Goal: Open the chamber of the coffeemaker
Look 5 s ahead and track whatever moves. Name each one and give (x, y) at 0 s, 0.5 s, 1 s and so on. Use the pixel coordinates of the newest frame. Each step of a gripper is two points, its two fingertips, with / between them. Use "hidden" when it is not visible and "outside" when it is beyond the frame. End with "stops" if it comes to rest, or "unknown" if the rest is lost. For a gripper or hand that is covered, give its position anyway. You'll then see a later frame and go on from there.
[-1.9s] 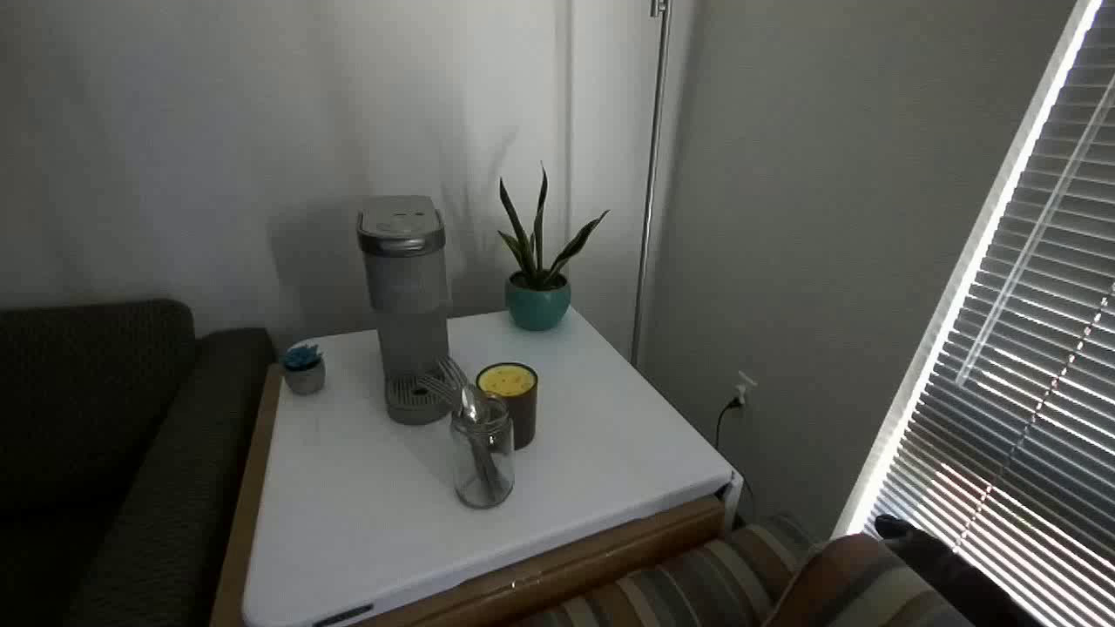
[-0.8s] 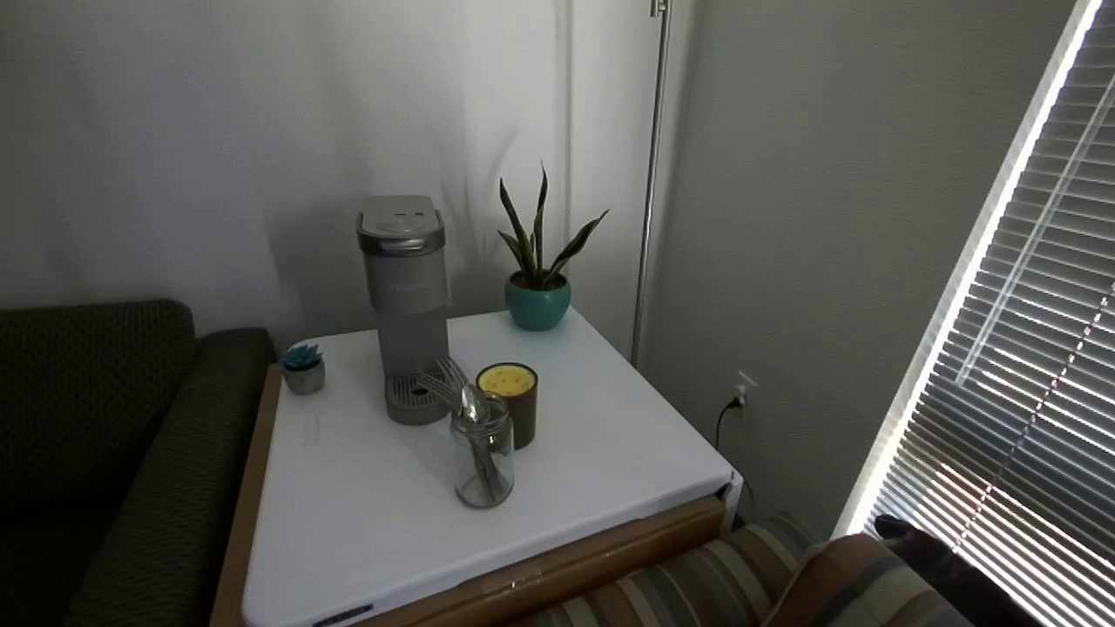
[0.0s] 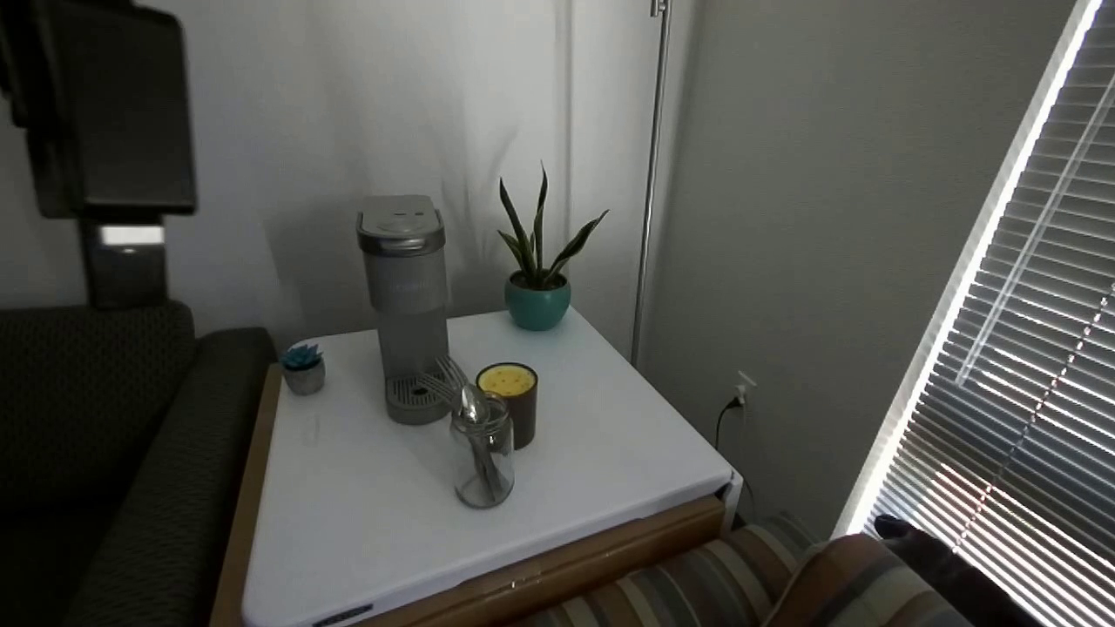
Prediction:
gripper: (117, 303)/(63, 218) (308, 281)/(222, 215) (355, 263)/(276, 201) (371, 264)/(309, 203) (355, 285)/(332, 225) (386, 303)/(373, 253) (391, 292)/(384, 270) (403, 283)/(403, 283) (416, 290)/(416, 290) (428, 266)/(428, 265) (432, 246)/(432, 246)

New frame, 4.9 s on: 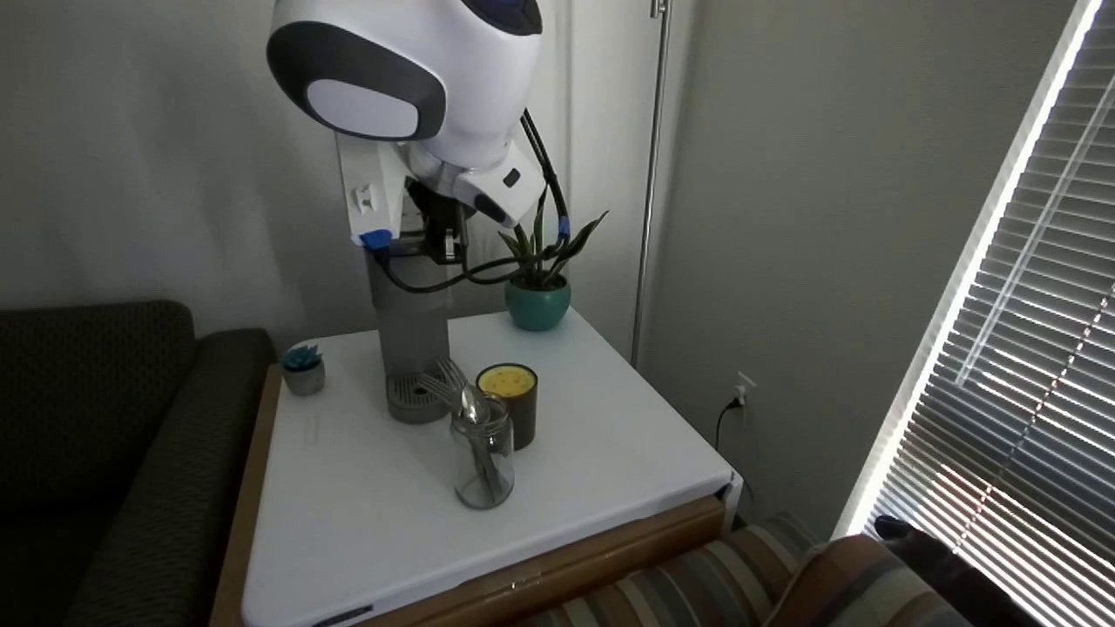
gripper: (433, 253)/(433, 253) (430, 224)/(430, 224) (429, 215)/(429, 214) (427, 179)/(427, 179) (420, 152)/(420, 151) (450, 189)/(450, 188) (415, 200)/(415, 200) (385, 197)/(385, 197) (387, 191)/(387, 190) (387, 184)/(387, 183) (389, 180)/(389, 179)

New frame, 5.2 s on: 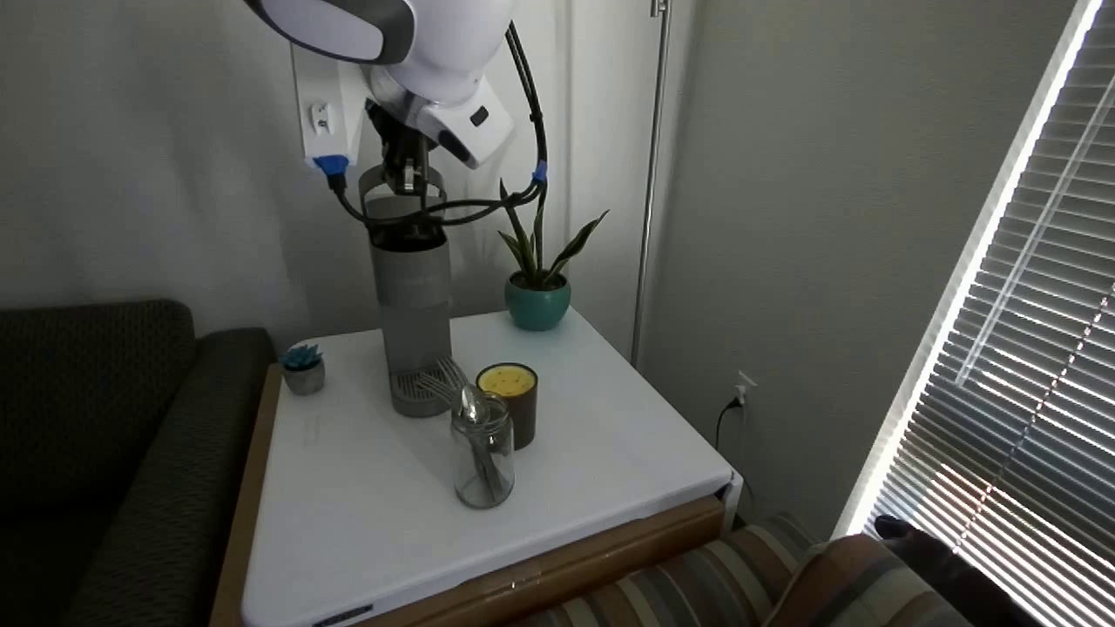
gripper: (391, 178)/(391, 178) (396, 166)/(396, 165) (400, 159)/(400, 159) (401, 158)/(401, 157) (405, 154)/(405, 153) (405, 135)/(405, 135) (419, 132)/(419, 131) (370, 109)/(370, 109) (373, 108)/(372, 107) (386, 108)/(385, 108) (389, 109)/(359, 107)

